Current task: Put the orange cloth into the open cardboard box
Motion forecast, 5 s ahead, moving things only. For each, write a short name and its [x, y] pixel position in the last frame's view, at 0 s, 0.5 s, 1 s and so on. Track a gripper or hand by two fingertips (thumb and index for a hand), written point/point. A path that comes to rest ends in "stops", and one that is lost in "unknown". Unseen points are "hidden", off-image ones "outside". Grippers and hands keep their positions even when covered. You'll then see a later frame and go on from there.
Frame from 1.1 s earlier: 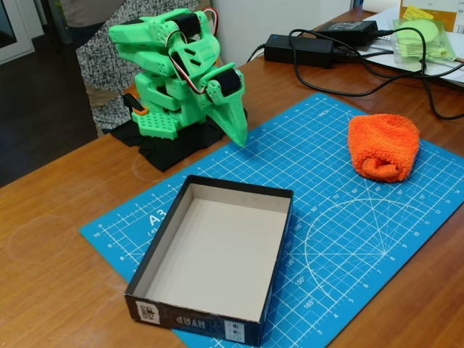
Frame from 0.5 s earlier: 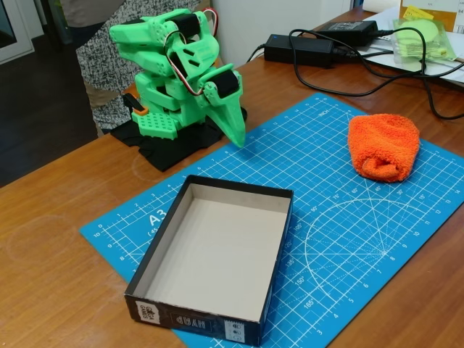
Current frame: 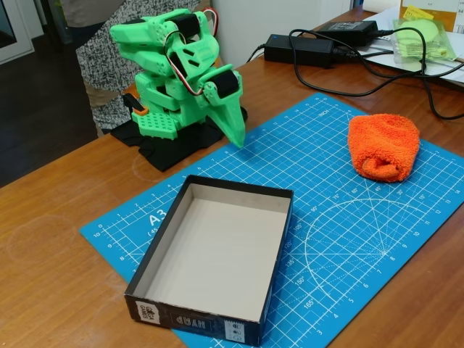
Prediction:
orange cloth: [384, 146] [384, 146] [383, 146] [382, 146] [388, 146] [384, 146] [356, 150] [321, 148] [263, 183] [231, 217] [220, 244]
human hand: outside outside [13, 265]/[55, 265] [62, 310]/[129, 299] outside outside outside outside outside outside outside
gripper: [242, 145]/[242, 145] [252, 106]/[252, 106] [352, 103]/[400, 103] [359, 143]/[410, 147] [358, 153]/[409, 160] [353, 161]/[391, 168] [349, 155]/[352, 156] [321, 118]/[324, 119] [244, 192]/[246, 193] [204, 212]/[207, 213] [202, 235]/[205, 237]

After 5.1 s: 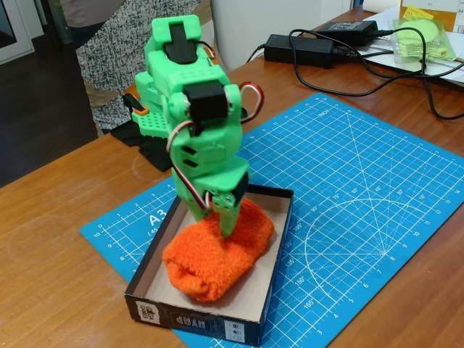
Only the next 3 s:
orange cloth: [218, 249] [259, 257] stops
black cardboard box: [215, 257] [251, 263] stops
gripper: [211, 240]/[214, 241] [223, 241]/[257, 256] [217, 155]/[250, 162] [217, 140]/[217, 140] [218, 160]/[218, 160] stops

